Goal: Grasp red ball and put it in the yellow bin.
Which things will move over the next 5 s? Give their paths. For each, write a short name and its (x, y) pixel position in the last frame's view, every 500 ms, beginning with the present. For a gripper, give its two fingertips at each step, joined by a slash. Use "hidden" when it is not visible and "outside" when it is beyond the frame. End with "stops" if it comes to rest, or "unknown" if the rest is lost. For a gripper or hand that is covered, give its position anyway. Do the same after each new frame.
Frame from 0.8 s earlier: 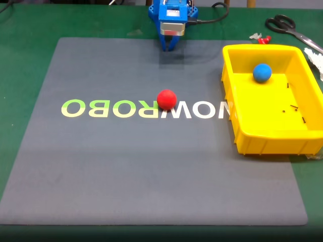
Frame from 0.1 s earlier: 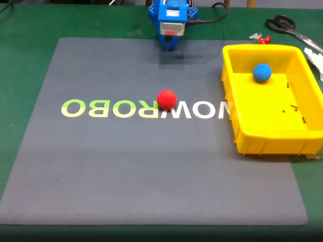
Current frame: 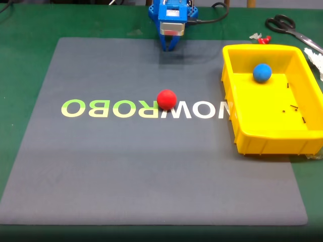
red ball: (167, 99) (167, 99) (167, 99) (167, 99) (167, 99) (167, 99) (167, 100) (165, 101) (164, 102) (166, 93) (187, 64)
blue robot gripper: (165, 51)/(170, 50) (164, 51)/(196, 51) (157, 43)/(193, 43) (151, 51)/(189, 51) (150, 72)/(189, 71) (149, 90)/(188, 90) (152, 104)/(187, 104) (155, 111)/(179, 111) (156, 112)/(171, 113) (157, 104)/(173, 105) (178, 76)/(196, 77)

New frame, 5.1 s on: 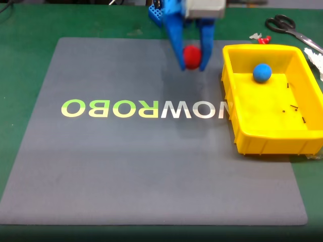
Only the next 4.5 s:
red ball: (192, 57) (243, 57) (295, 57) (279, 99) (284, 94) stops
blue robot gripper: (183, 70)/(201, 71) (240, 70)/(256, 68) (296, 70)/(311, 65) (296, 70)/(321, 60) (297, 69)/(322, 55) outside outside (176, 50)/(181, 49) (174, 50)/(179, 50) (172, 51)/(177, 51)

